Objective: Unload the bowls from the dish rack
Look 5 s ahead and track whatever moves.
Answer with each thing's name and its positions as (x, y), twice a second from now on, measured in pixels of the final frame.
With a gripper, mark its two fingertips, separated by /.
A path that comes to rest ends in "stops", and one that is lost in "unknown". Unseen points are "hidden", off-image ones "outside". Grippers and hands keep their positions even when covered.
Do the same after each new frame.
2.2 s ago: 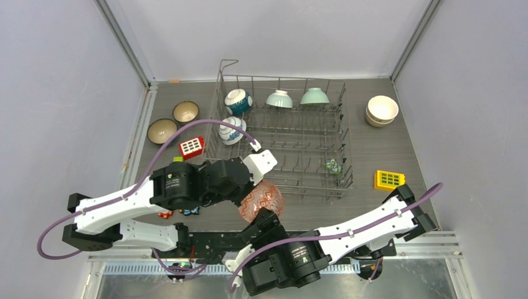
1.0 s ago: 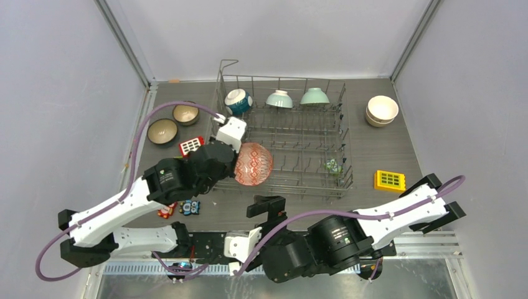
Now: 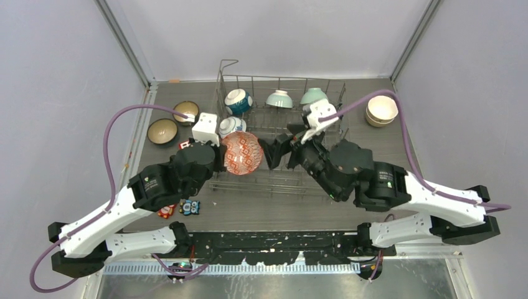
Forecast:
red patterned bowl: (242, 153) (241, 154) (241, 154) (241, 154) (241, 154) (241, 154) (241, 154) (242, 154) (246, 154) (308, 127) (359, 117)
robot's left gripper: (224, 145)/(225, 145) (224, 146)/(225, 147) (225, 147)/(226, 147) (225, 147)/(226, 147) (225, 148)/(226, 148) (225, 148)/(226, 148) (225, 148)/(227, 148) (225, 148)/(226, 148) (216, 142)/(245, 146) (215, 141)/(243, 147) (222, 145)/(249, 152)
robot's right gripper: (260, 137)/(286, 124) (251, 148)/(269, 140) (252, 156)/(267, 149) (255, 154)/(263, 151) (254, 153)/(263, 149) (255, 153)/(264, 149) (257, 148)/(264, 145) (258, 145)/(259, 145) (262, 145)/(263, 145) (323, 122)/(324, 122) (378, 127)/(379, 127)

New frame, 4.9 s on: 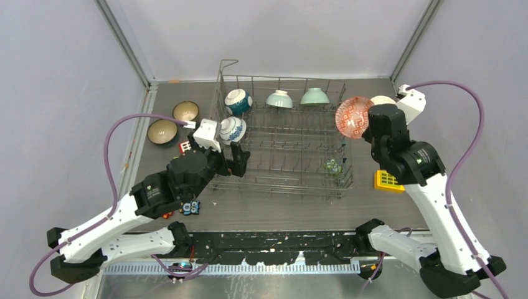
red patterned bowl: (356, 117) (385, 117) (395, 125) (392, 135) (388, 142) (385, 146) stops
robot's left gripper: (222, 144)/(249, 151) (217, 152)/(243, 159) (217, 156)/(243, 164) (217, 160)/(242, 167) (214, 163)/(239, 169) (215, 163)/(240, 169) (215, 164)/(240, 169) (216, 164)/(241, 170) (216, 164)/(240, 170) (218, 160)/(244, 167) (215, 149)/(243, 156)
robot's right gripper: (375, 125)/(376, 125) (403, 129)/(403, 129) (401, 145)/(402, 145) (399, 154)/(399, 155) (396, 157)/(397, 158) (394, 161)/(394, 161) (393, 161)/(394, 162) (393, 158)/(395, 162) (391, 151)/(399, 168) (391, 97)/(401, 119) (321, 97)/(339, 106)

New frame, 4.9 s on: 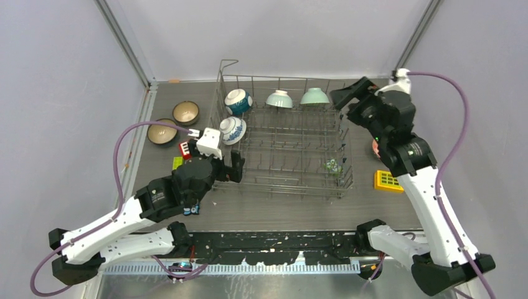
robot's left gripper: (216, 150)/(244, 158) (206, 140)/(236, 146) (194, 146)/(224, 151) (193, 152)/(221, 157) (195, 154)/(223, 160) (198, 155)/(224, 160) (200, 156)/(226, 161) stops
robot's right gripper: (333, 92)/(350, 104) (279, 113)/(294, 119) (241, 113)/(255, 118) (233, 114)/(249, 118) (234, 119)/(250, 124) (235, 117)/(250, 124) (235, 122)/(250, 129) (232, 123)/(245, 132) (233, 123)/(242, 131) (234, 123)/(240, 129) (233, 122)/(237, 127)

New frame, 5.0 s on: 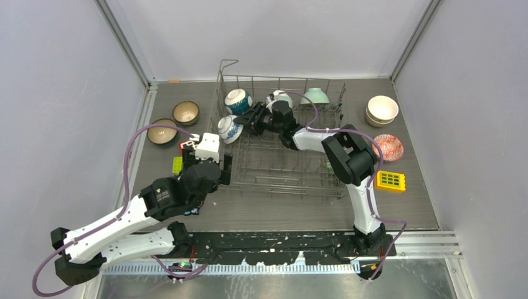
blue and white floral bowl: (230, 129) (229, 128) (229, 128) (229, 128) (229, 129) (245, 121) (266, 109) (281, 114) (292, 132) (294, 142) (287, 151)
robot's left gripper: (202, 158)/(227, 162) (202, 158)/(227, 162) (202, 158)/(228, 162) (202, 158)/(227, 162) (202, 158)/(227, 162) (199, 154)/(226, 158) (198, 148)/(227, 152) (198, 135)/(228, 140) (212, 132)/(242, 138) (225, 135)/(253, 146) (233, 133)/(261, 145)
robot's right gripper: (233, 122)/(237, 127) (231, 121)/(233, 125) (230, 123)/(231, 125) (229, 122)/(229, 123) (229, 123)/(229, 124) (232, 118)/(232, 119) (257, 105)/(257, 106) (291, 113)/(292, 113) (287, 156)/(288, 155) (284, 160)/(285, 158) (279, 173)/(280, 170)

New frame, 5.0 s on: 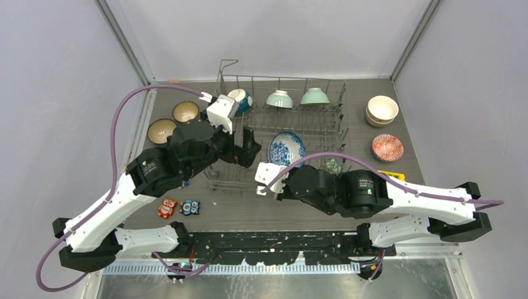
blue and white floral bowl: (286, 151) (282, 162) (276, 182) (276, 184) (276, 185) (274, 185) (271, 179) (262, 155) (244, 124) (246, 127) (247, 128)
robot's left gripper: (233, 133)/(260, 145) (239, 128)/(265, 143) (245, 134)/(265, 155) (250, 148)/(265, 171) (260, 157)/(269, 173) (267, 166)/(267, 167) (264, 167)/(265, 168) (247, 131)/(248, 131) (223, 120)/(224, 120) (227, 129)/(227, 129) (230, 130)/(230, 130)
robot's right gripper: (279, 173)/(280, 171) (278, 181)/(278, 179) (281, 199)/(280, 197) (281, 199)/(281, 197) (281, 200)/(280, 198) (279, 199)/(278, 198) (282, 208)/(273, 183) (261, 208)/(265, 174) (281, 112)/(313, 104) (270, 114)/(287, 114) (264, 124)/(276, 123)

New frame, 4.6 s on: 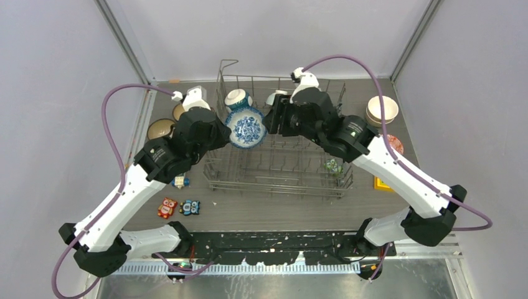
blue and white floral bowl: (246, 128) (247, 128) (248, 129) (253, 131) (296, 123) (351, 121) (389, 131) (390, 134) (390, 137) (388, 139) (386, 143)
robot's left gripper: (228, 129)/(229, 129) (229, 131)/(230, 131) (230, 132)/(231, 132) (229, 132)/(238, 129) (221, 128)/(246, 122) (219, 143)/(244, 142) (216, 147)/(240, 146) (214, 153)/(238, 153) stops
robot's right gripper: (264, 120)/(279, 120) (265, 124)/(276, 123) (264, 126)/(270, 125) (269, 128)/(270, 128) (293, 123)/(294, 123) (393, 137)/(394, 137) (405, 142)/(405, 142) (398, 149)/(398, 150) (399, 152)/(399, 152) (397, 154)/(397, 154) (395, 156)/(396, 157)

